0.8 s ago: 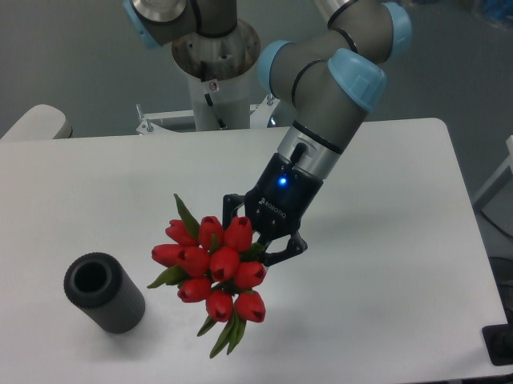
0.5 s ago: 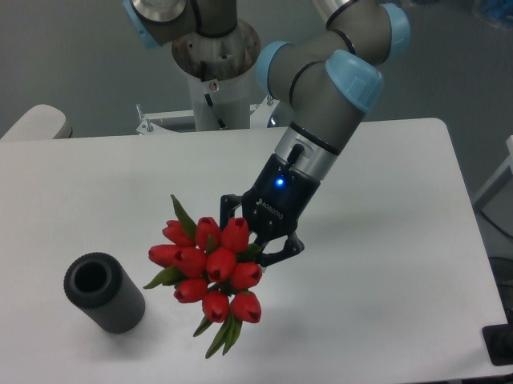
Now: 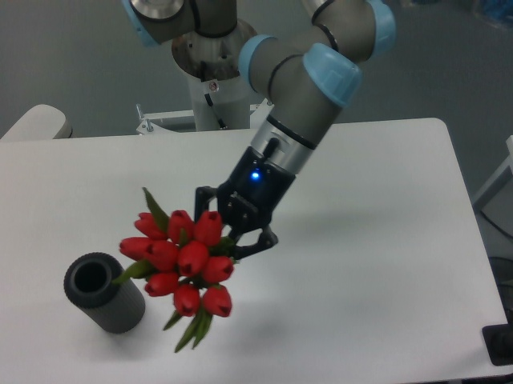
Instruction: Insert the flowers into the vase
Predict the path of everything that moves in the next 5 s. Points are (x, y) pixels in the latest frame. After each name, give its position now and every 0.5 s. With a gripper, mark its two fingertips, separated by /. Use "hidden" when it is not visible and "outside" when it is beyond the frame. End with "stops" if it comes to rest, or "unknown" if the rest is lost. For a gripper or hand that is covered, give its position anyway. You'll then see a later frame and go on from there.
red tulip bouquet: (181, 265) (117, 250) (73, 231) (32, 212) (13, 214) (17, 222) (37, 242) (60, 262) (63, 272) stops
gripper: (211, 271)/(205, 266) (149, 259)/(143, 254) (95, 251)/(89, 244) (57, 244)/(52, 236) (24, 247)/(21, 239) (35, 250)/(33, 242) (57, 262)/(54, 255) (83, 279)/(79, 269) (95, 292)/(83, 263) (107, 295)/(85, 247) (125, 284)/(101, 237)

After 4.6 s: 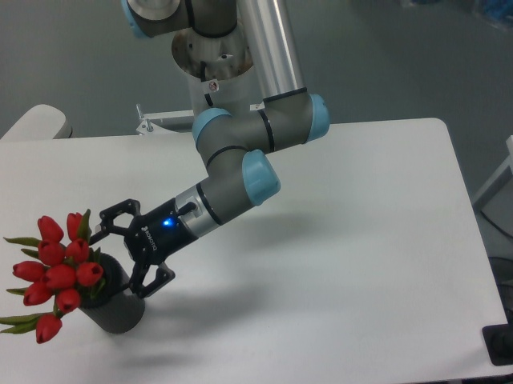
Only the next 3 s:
gripper: (109, 294)/(87, 246) (132, 283)/(106, 237) (187, 270)/(152, 229) (253, 276)/(210, 245) (302, 261)/(265, 235) (326, 246)/(296, 212) (334, 242)/(309, 204)

